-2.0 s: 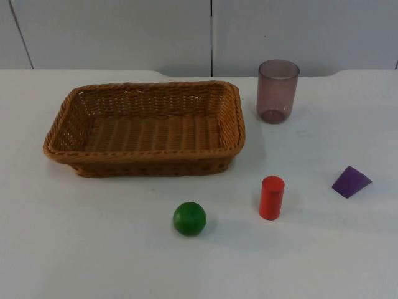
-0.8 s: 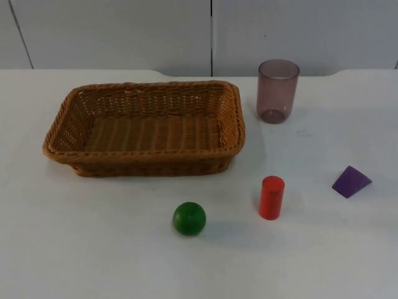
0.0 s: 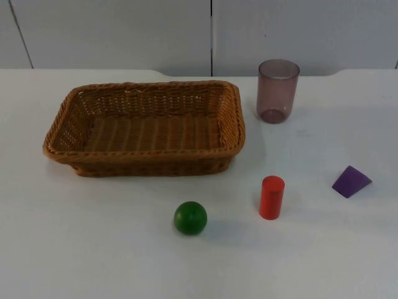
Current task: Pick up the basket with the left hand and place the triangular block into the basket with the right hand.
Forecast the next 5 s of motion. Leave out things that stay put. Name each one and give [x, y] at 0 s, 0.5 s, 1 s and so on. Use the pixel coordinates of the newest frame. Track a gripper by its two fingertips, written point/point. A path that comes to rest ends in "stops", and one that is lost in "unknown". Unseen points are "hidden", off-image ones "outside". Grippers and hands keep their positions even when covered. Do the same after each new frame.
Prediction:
brown wicker basket: [147, 128] [147, 128] [147, 128] [147, 128] [147, 128] [150, 128] [154, 128] [162, 106] [174, 27] [168, 28] [172, 42]
left gripper: outside [52, 64]/[0, 78] [68, 84]/[13, 96] [94, 118]/[34, 125] [103, 134]/[43, 141] [95, 140]/[55, 143] [82, 143]/[67, 140] [84, 115]/[67, 111] [80, 49]/[58, 50] [68, 50]/[46, 50] [67, 63]/[43, 61]

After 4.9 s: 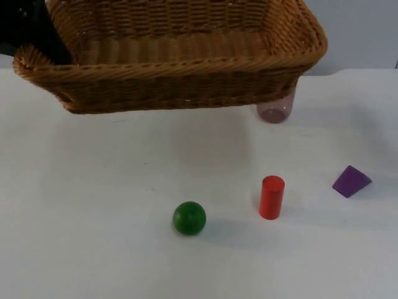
brown wicker basket: [172, 42] [171, 43] [170, 43] [169, 44] [168, 44] [168, 44] [168, 44] [174, 44] [189, 43] [205, 42] [234, 43]
purple triangular block: [351, 182] [351, 182] [351, 182] [351, 182] [351, 182] [349, 178] [347, 174] [346, 172] hidden hidden hidden
left gripper: [67, 64]/[44, 61] [66, 63]/[43, 60] [65, 63]/[42, 60] [64, 63]/[41, 59] [63, 62]/[40, 59] [63, 63]/[40, 59] [63, 63]/[40, 59] [68, 62]/[45, 58] [81, 61]/[58, 56] [94, 59]/[71, 54] [121, 59]/[97, 54]
right gripper: outside outside outside [359, 195]/[361, 156] [347, 209]/[349, 168] [345, 197]/[349, 167] [343, 185]/[348, 165] [341, 178]/[348, 164] outside outside outside

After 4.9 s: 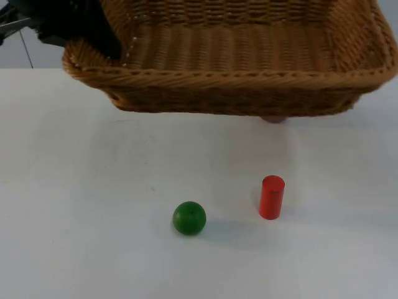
brown wicker basket: [231, 43] [245, 45] [248, 54] [246, 61] [246, 63] [245, 63] [235, 61] [196, 68] [188, 123] stops
purple triangular block: hidden hidden [264, 47] [276, 61] [279, 71] [278, 73] [268, 72] [229, 79] [219, 130] stops
left gripper: [118, 58]/[93, 53] [135, 64]/[112, 60] [139, 75]/[118, 71] [137, 79]/[116, 74] [136, 80]/[115, 75] [135, 79]/[114, 75] [128, 77]/[107, 73] [102, 85]/[83, 82] [104, 136]/[87, 133] [108, 138]/[92, 135] [112, 138]/[96, 135]
right gripper: outside outside [257, 48]/[277, 33] [268, 59]/[289, 45] [254, 66]/[314, 41] outside outside outside outside outside outside

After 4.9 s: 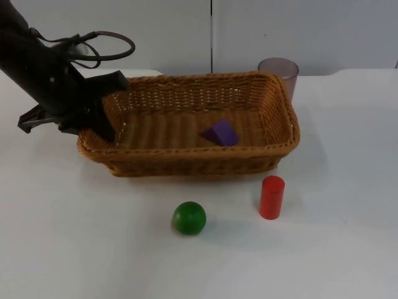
brown wicker basket: [191, 124] [191, 118] [184, 113] [174, 110] [166, 110] [170, 122] [173, 128] [169, 135] [166, 137] stops
purple triangular block: [221, 133] [220, 128] [215, 123] [205, 120] [198, 120] [200, 131] [202, 135] [198, 142] [196, 144] stops
left gripper: [112, 140]/[96, 137] [111, 131]/[95, 128] [105, 126]/[89, 123] [95, 123]/[78, 121] [88, 123]/[70, 122] [93, 136]/[76, 134] [97, 145]/[81, 145] [94, 151]/[78, 150] [91, 154]/[76, 152] [93, 141]/[65, 149] [95, 121]/[47, 143]

